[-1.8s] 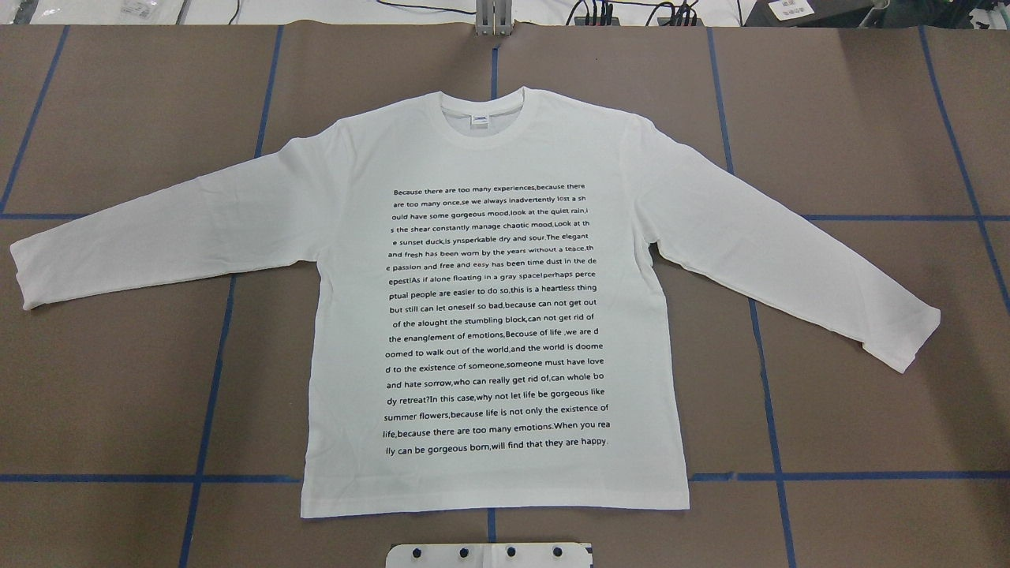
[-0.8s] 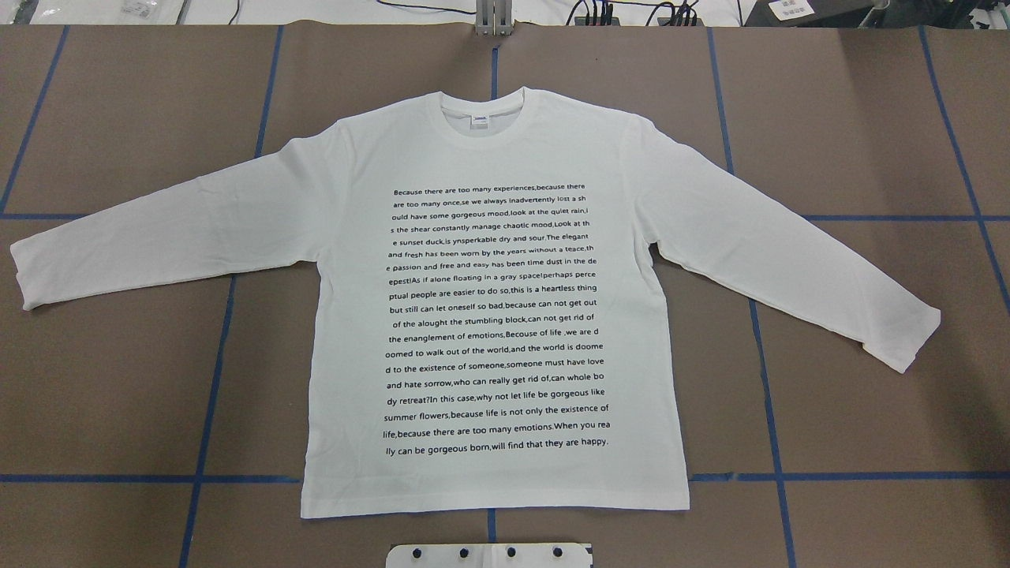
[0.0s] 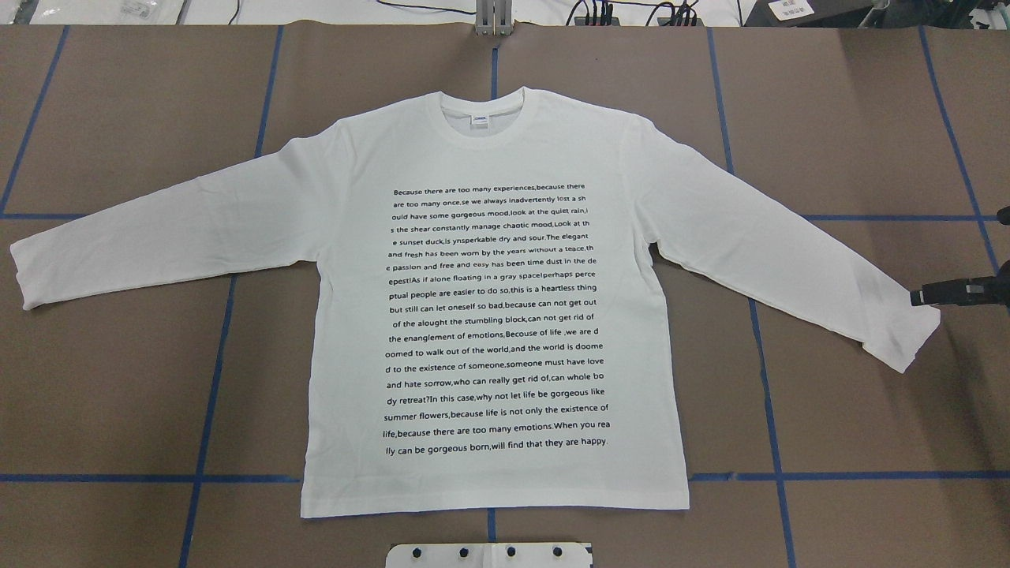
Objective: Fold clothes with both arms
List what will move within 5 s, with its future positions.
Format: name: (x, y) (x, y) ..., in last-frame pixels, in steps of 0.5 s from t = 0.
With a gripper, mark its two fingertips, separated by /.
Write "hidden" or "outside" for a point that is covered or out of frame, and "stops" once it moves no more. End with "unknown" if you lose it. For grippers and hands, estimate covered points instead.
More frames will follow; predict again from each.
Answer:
white long-sleeve printed shirt: (486, 293) (486, 293) (486, 293) (486, 293) (486, 293) (486, 292) (479, 291) (466, 291) (454, 293) (449, 296) (447, 298)
robot's right gripper: (908, 306)/(958, 305) (910, 312)/(958, 312) (909, 316)/(952, 315) (905, 313)/(932, 313) (919, 312)/(920, 312) (920, 286)/(921, 286) (871, 208)/(873, 208) (774, 108)/(776, 108) (594, 70)/(596, 70) (435, 111)/(437, 111) (386, 147)/(389, 147)

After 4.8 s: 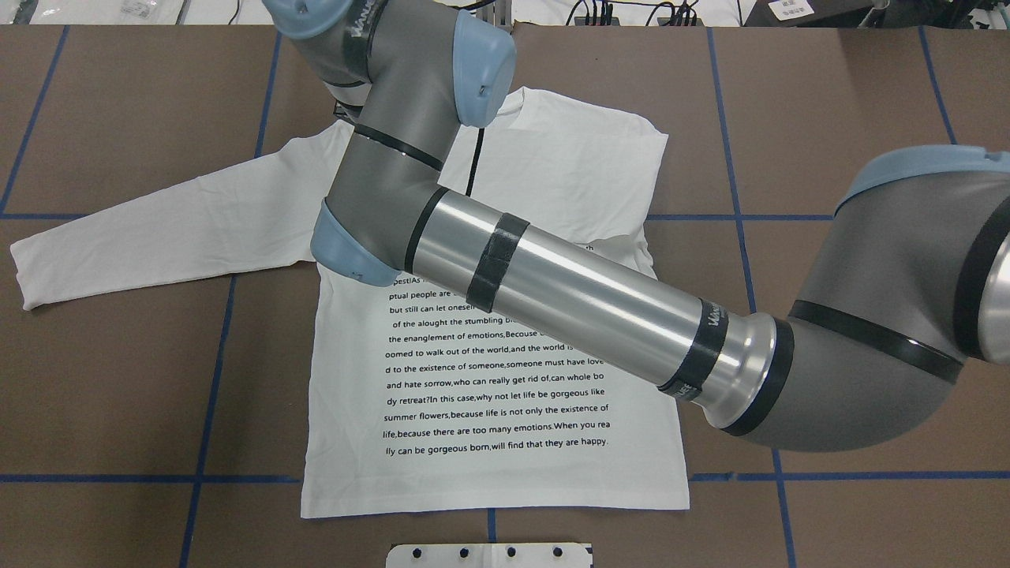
robot's left gripper: outside outside outside outside outside outside outside outside/(21, 215) outside/(46, 263) outside/(44, 293) (6, 293)/(50, 303)
robot's right gripper: (402, 141)/(404, 142) (361, 140)/(380, 144) (351, 106)/(412, 115) (430, 62)/(499, 63) (575, 46)/(642, 39) (796, 85)/(857, 66) (998, 164)/outside outside outside stops

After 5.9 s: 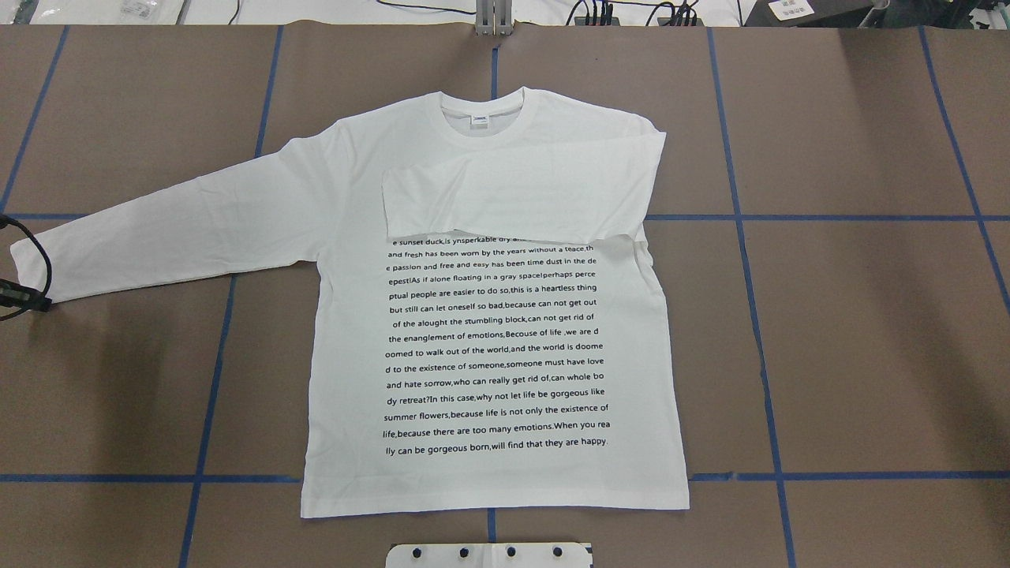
white long-sleeve printed shirt: (447, 298) (447, 298) (454, 298) (467, 299) (479, 301) (487, 304) stops
robot's left gripper: (28, 301)/(49, 306) (46, 299)/(47, 299) (63, 242)/(64, 243) (145, 126)/(146, 126) (288, 76)/(290, 75) (449, 130)/(450, 130) (536, 203)/(537, 203) (565, 254)/(600, 251) (497, 252)/(559, 255) (375, 211)/(434, 223) (278, 174)/(331, 199)
robot's right gripper: outside outside outside outside outside outside outside outside outside (810, 169)/(875, 156) (623, 199)/(687, 190)

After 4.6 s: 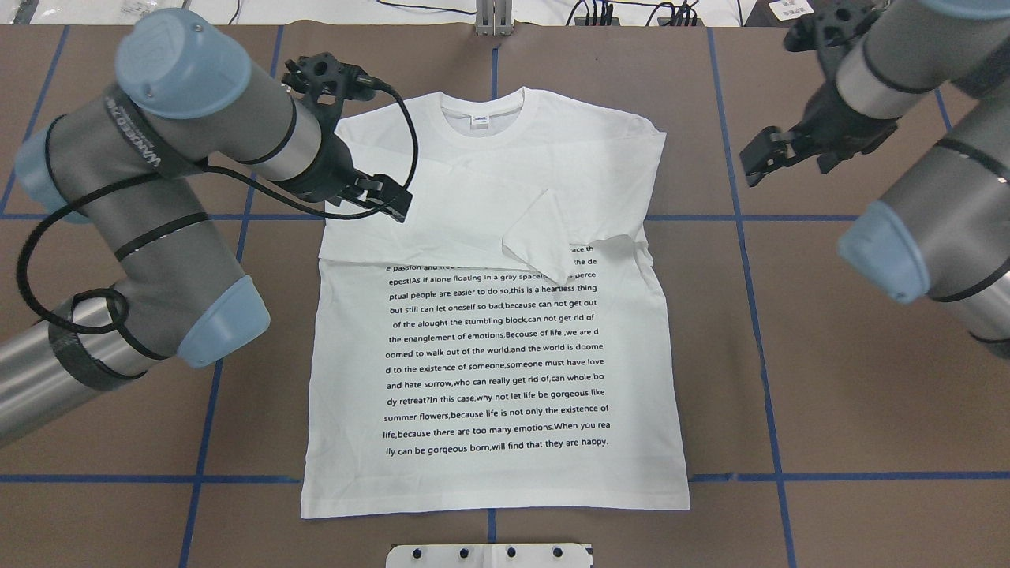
robot's left gripper: (343, 199)/(401, 215) (255, 168)/(306, 195) (213, 160)/(260, 190) stops
robot's right gripper: (747, 180)/(813, 168) (583, 202)/(646, 194) (505, 218)/(560, 212) (489, 233)/(532, 229) (492, 240)/(526, 236) (496, 243)/(523, 240) (510, 241)/(511, 241) (542, 224)/(543, 223) (604, 215)/(605, 215) (621, 214)/(627, 213) (592, 215)/(634, 206)

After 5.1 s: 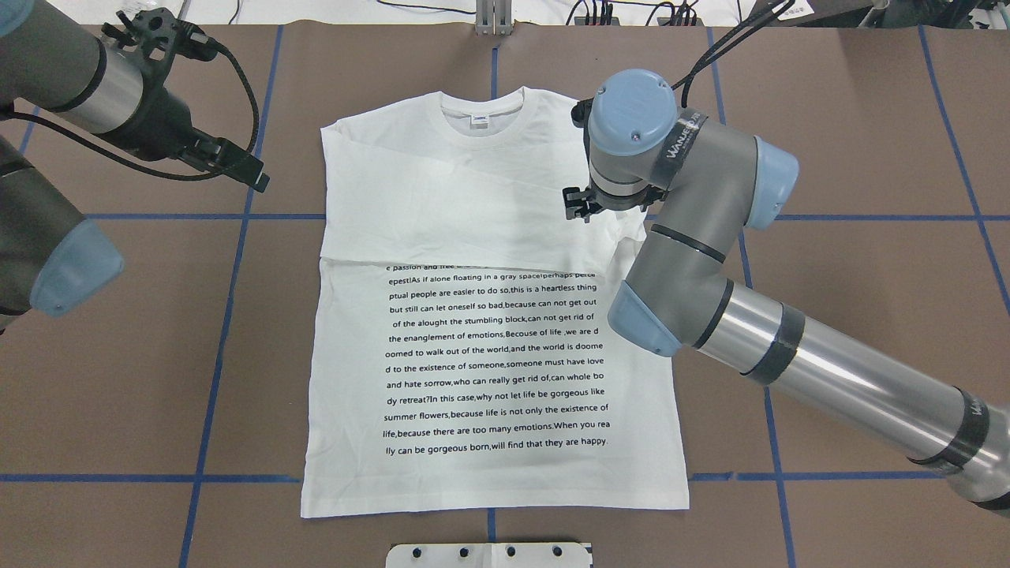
robot's left gripper: (210, 165)/(263, 185) (197, 198)/(256, 208) (250, 306)/(309, 304) (290, 418)/(348, 411) (291, 477)/(350, 469) (293, 498)/(350, 491) (297, 505)/(347, 500) (300, 506)/(345, 501) (306, 505)/(342, 502) (323, 505)/(332, 504) (332, 504)/(334, 504)
robot's right gripper: (590, 217)/(635, 207) (606, 257)/(669, 254) (607, 345)/(674, 350) (622, 420)/(686, 425) (626, 440)/(690, 444) (626, 440)/(690, 445) (626, 439)/(690, 444) (626, 439)/(690, 444) (627, 439)/(691, 444) (630, 441)/(694, 446) (647, 458)/(708, 465)

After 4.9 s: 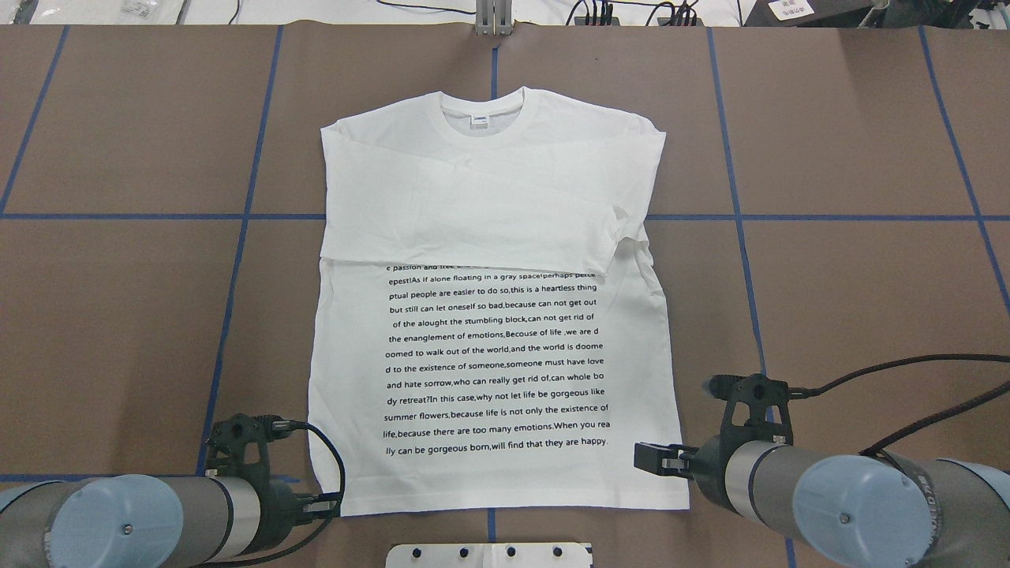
white long-sleeve printed shirt: (492, 308) (492, 308) (492, 308) (492, 308) (492, 308) (494, 317) (496, 327) (497, 321) (498, 295) (499, 268) (498, 251)
robot's left gripper: (331, 504)/(333, 504) (333, 505)/(335, 505) (334, 505)/(336, 505) (335, 505)/(337, 505) (336, 505)/(337, 505) (336, 505)/(338, 505) (325, 521)/(327, 521) (280, 528)/(282, 528) (289, 430)/(291, 430) (288, 292)/(290, 292) (293, 202)/(295, 202)
robot's right gripper: (645, 454)/(707, 461) (649, 479)/(705, 488) (656, 481)/(689, 490) (655, 481)/(694, 492) (658, 482)/(691, 491) (673, 486)/(675, 487) (702, 504)/(702, 504) (749, 513)/(749, 513) (733, 417)/(733, 417) (738, 278)/(738, 278) (713, 204)/(713, 204)

